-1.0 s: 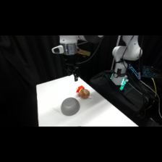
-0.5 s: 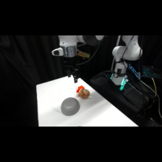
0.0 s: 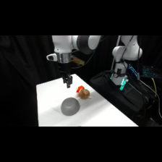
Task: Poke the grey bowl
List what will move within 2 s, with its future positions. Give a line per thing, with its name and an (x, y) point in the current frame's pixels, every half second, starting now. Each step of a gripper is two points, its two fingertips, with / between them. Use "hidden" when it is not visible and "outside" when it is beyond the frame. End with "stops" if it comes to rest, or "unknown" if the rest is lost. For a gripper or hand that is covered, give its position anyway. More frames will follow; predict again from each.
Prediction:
robot gripper: (69, 88)/(65, 83) (66, 91)/(65, 90) (67, 95)/(66, 94) (68, 98)/(68, 97) (69, 101)/(69, 100)

